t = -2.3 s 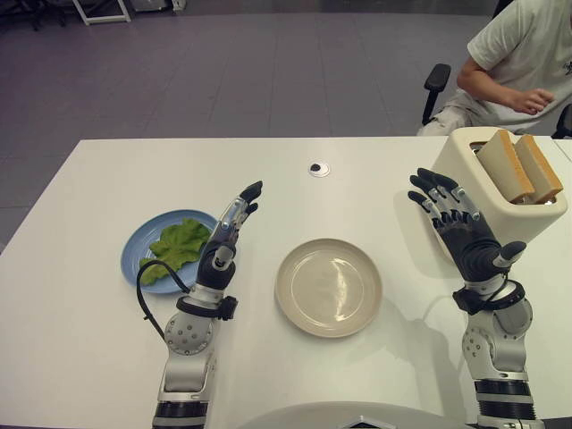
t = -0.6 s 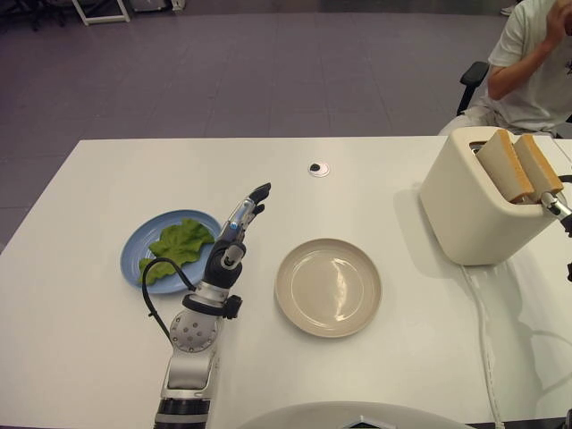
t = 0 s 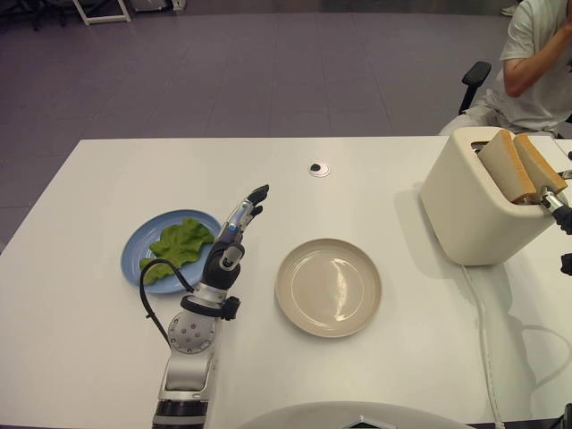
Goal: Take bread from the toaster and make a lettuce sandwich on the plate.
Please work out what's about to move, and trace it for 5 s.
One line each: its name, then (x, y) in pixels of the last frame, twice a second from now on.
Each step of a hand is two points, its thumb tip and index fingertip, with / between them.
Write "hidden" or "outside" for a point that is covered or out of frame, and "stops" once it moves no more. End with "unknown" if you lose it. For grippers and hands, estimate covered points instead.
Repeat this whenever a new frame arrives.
bread slice: (537, 173) (457, 204) (377, 235) (328, 260) (327, 274) (325, 286) stops
green lettuce leaf: (178, 247) (178, 247) (178, 247) (178, 247) (178, 247) (178, 247) (178, 247) (179, 245) (183, 235) (215, 216) (289, 240)
left robot hand: (227, 262)/(267, 186) (228, 261)/(268, 186) (228, 260)/(269, 185) (230, 257)/(262, 185) (233, 250)/(243, 186) (223, 249)/(208, 194) (178, 266)/(150, 232) (157, 273)/(150, 255) (154, 257)/(147, 236) (181, 238)/(176, 217) (258, 255)/(256, 236)
right robot hand: (544, 191)/(559, 176) (466, 216)/(472, 199) (387, 240)/(386, 221) (350, 252)/(342, 223) (375, 245)/(361, 192) (402, 236)/(381, 168) (421, 231)/(392, 170) (416, 235)/(386, 173) (417, 234)/(388, 172) (417, 231)/(389, 170) (417, 228)/(391, 168)

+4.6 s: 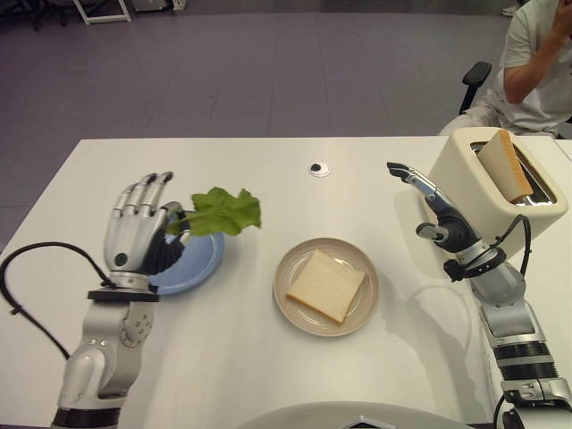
bread slice: (504, 172) (504, 172) (504, 172) (504, 172) (502, 171) (501, 171) (501, 168) (507, 155) (514, 143) (491, 149) (425, 184)
green lettuce leaf: (222, 213) (306, 247) (337, 273) stops
left robot hand: (187, 234)/(181, 214) (275, 260)/(275, 241) (306, 285)/(306, 266) (325, 297)/(307, 240) (318, 287)/(302, 230) (311, 276)/(297, 219) (305, 268)/(292, 211) (306, 268)/(293, 211) (306, 267)/(294, 211) (303, 265)/(290, 209) (293, 261)/(280, 203)
right robot hand: (417, 231)/(390, 170) (417, 227)/(391, 167) (417, 226)/(391, 166) (416, 229)/(387, 162) (448, 209)/(440, 154) (480, 190)/(493, 146) (508, 171)/(536, 138) (519, 154)/(540, 125) (530, 138)/(544, 113) (508, 144)/(516, 122) (438, 183)/(442, 162)
person's hand: outside (564, 9)/(569, 3) (566, 13)/(570, 6) (566, 20)/(570, 13) (566, 22)/(570, 16) (566, 25)/(570, 19) (567, 27)/(570, 21) outside outside outside outside

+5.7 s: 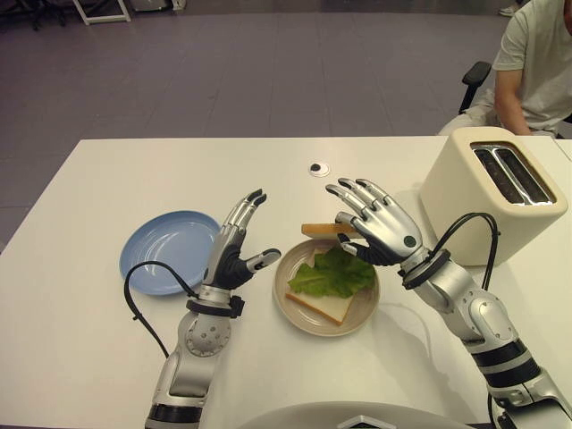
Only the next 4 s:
bread slice: (325, 286) (325, 289) (325, 291) (325, 294) (325, 295) (324, 290) (320, 265) (316, 240) (316, 226)
bread slice: (332, 233) (330, 246) (329, 258) (327, 271) (327, 271) (326, 266) (321, 242) (316, 217) (316, 204)
green lettuce leaf: (334, 273) (335, 276) (335, 279) (335, 282) (335, 282) (334, 276) (329, 250) (324, 224) (324, 212)
beige plate: (326, 287) (327, 288) (327, 289) (327, 290) (327, 290) (326, 284) (321, 258) (316, 232) (316, 219)
left robot hand: (280, 254)/(265, 196) (281, 255)/(267, 198) (282, 257)/(268, 199) (283, 258)/(270, 201) (275, 306)/(275, 263) (272, 340)/(282, 309) (286, 316)/(294, 292) (299, 292)/(306, 275) (284, 276)/(292, 227)
right robot hand: (341, 238)/(338, 219) (336, 266)/(328, 231) (332, 294)/(318, 243) (328, 323)/(308, 256) (378, 343)/(353, 295) (411, 352)/(385, 322) (380, 318)/(363, 296) (349, 285)/(342, 271) (370, 279)/(349, 241)

